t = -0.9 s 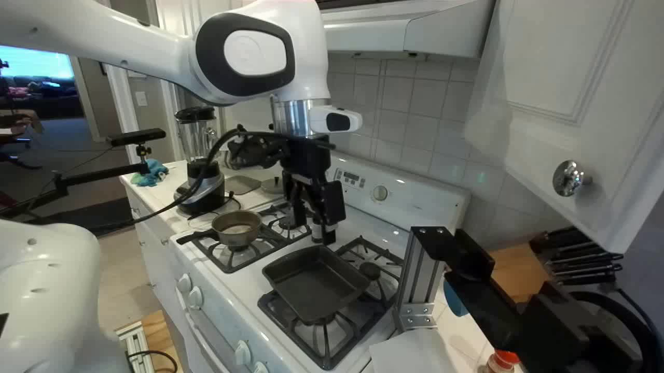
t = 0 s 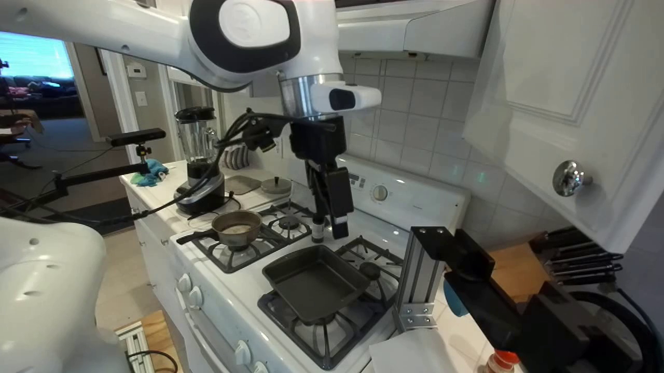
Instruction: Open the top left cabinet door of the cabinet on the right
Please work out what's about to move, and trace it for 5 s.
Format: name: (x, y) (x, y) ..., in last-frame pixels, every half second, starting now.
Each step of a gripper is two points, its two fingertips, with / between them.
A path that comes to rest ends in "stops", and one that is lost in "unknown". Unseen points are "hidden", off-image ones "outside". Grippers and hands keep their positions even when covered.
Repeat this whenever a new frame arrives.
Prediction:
gripper: (341, 236)/(326, 217) (377, 217)/(373, 194) (435, 201)/(425, 175) (497, 200)/(472, 171) (500, 201)/(475, 172) (541, 204)/(507, 170) (582, 202)/(541, 168) (594, 203)/(555, 174) (582, 203)/(555, 182) (580, 200)/(559, 184) (556, 196)/(540, 180)

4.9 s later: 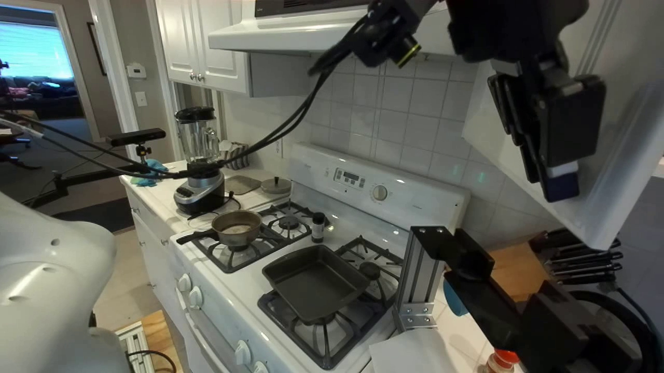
white cabinet door with silver knob: (571, 98) (529, 92) (480, 89) (460, 84) (446, 82) (434, 80) (425, 78) stops
gripper: (565, 198)/(548, 182) (480, 184)/(479, 169) (423, 172)/(432, 160) (388, 163)/(403, 152) (367, 157)/(385, 147) (347, 152)/(371, 141) (308, 152)/(361, 135) (297, 135)/(344, 117) (265, 126)/(311, 115) (255, 108)/(288, 105) (261, 65)/(276, 72)

